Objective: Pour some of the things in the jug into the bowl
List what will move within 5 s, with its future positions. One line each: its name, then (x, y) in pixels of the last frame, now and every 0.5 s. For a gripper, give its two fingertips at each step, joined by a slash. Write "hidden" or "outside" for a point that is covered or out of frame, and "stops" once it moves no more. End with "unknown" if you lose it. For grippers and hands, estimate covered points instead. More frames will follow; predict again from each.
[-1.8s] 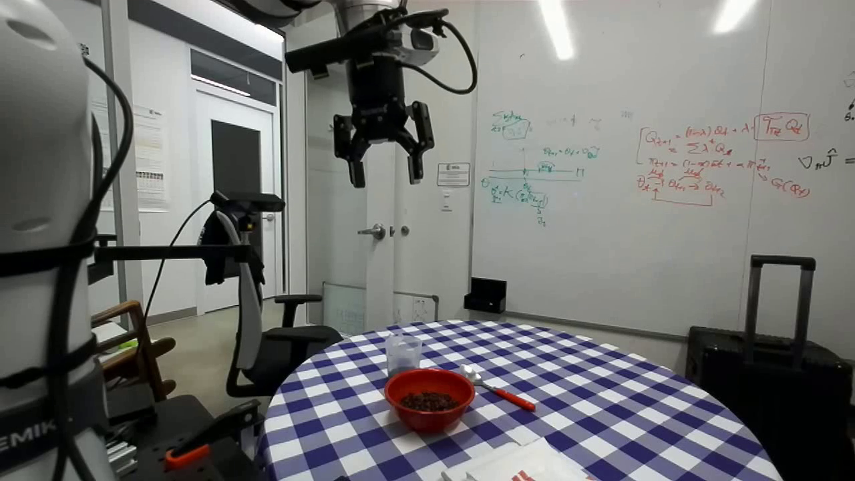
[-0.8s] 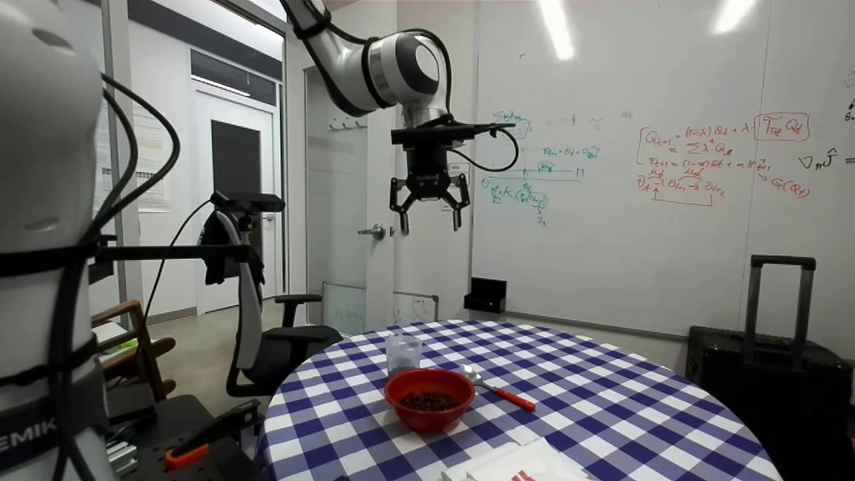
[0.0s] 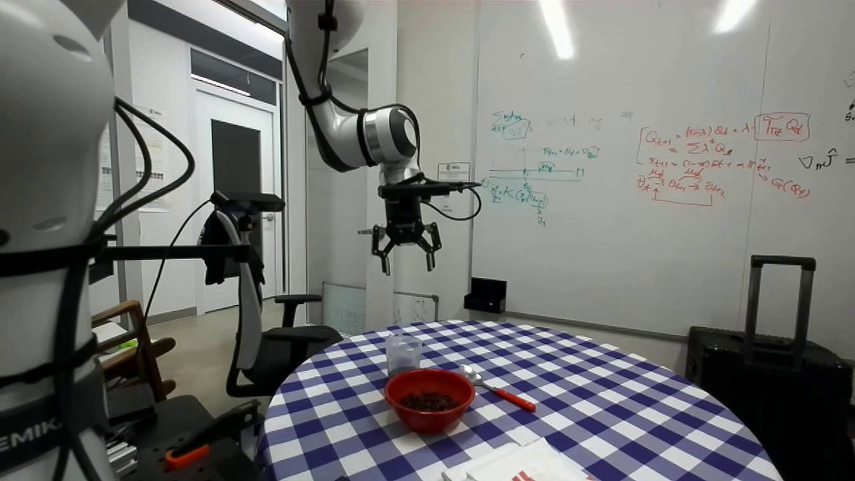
clear plastic measuring jug: (403, 355) (403, 355) (403, 355) (403, 355) (403, 355) (403, 355) (407, 355) (409, 350) (412, 334) (415, 314) (403, 314)
gripper: (430, 270)/(391, 275) (433, 289)/(397, 295) (431, 306)/(397, 313) (418, 327)/(384, 332) (417, 334)/(383, 339) (413, 337)/(391, 341) (407, 342)/(397, 344) (409, 338)/(399, 340) (418, 311)/(408, 312) (420, 291)/(410, 290) (404, 293)/(395, 291)

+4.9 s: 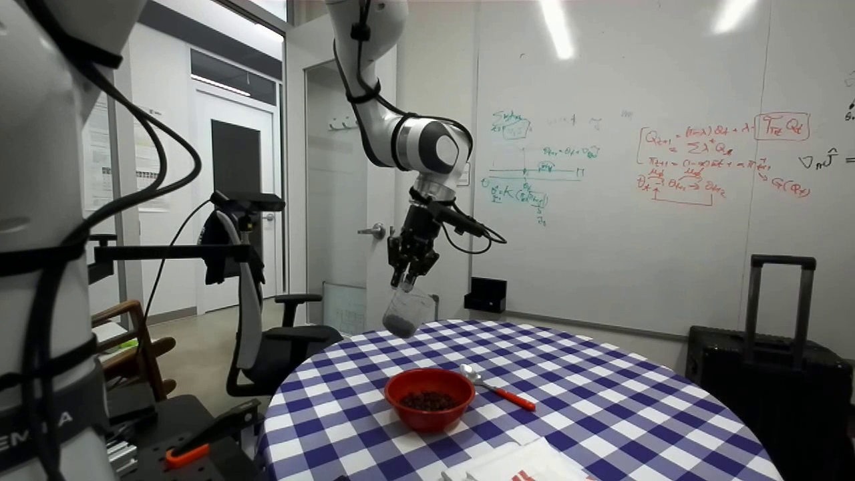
gripper: (406, 293)/(397, 291) (394, 294)/(386, 291) (398, 295)/(389, 292) (400, 300)/(393, 297) (411, 301)/(406, 298) (422, 297)/(417, 295) (428, 290)/(423, 288) stops

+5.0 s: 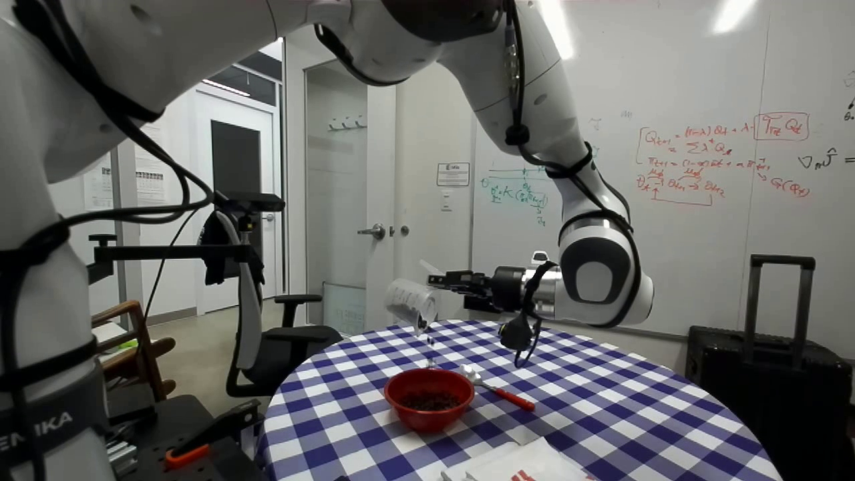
clear plastic measuring jug: (412, 301) (414, 303) (419, 312) (429, 322) (443, 326) (457, 331) (454, 332) (441, 330) (428, 329) (420, 339) (416, 349)
gripper: (429, 286)/(425, 283) (431, 287)/(426, 284) (433, 294)/(428, 291) (437, 307)/(432, 305) (450, 323)/(442, 322) (461, 315)/(452, 314) (447, 308)/(438, 308) (434, 303)/(426, 304) (420, 308)/(412, 309) (411, 320)/(403, 322) (408, 330)/(399, 332)

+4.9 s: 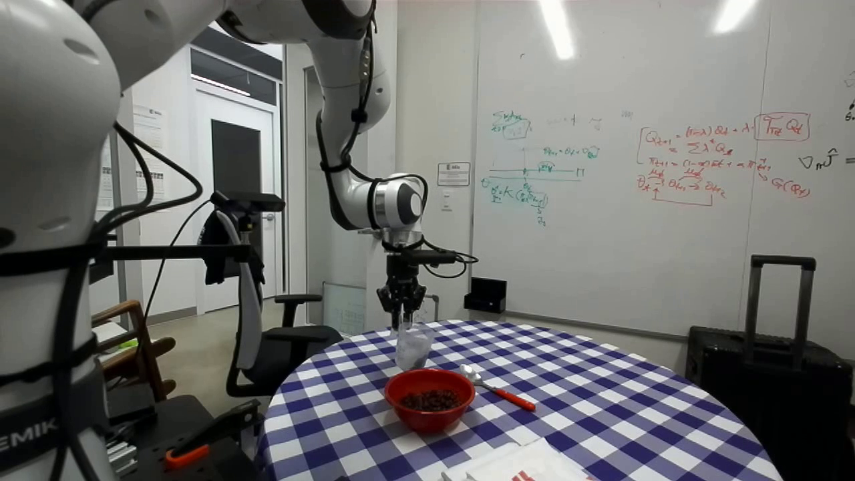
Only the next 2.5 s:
gripper: (407, 328)/(399, 330) (416, 334)/(408, 337) (422, 333)/(409, 339) (441, 316)/(412, 326) (467, 286)/(431, 292) (500, 273)/(455, 277)

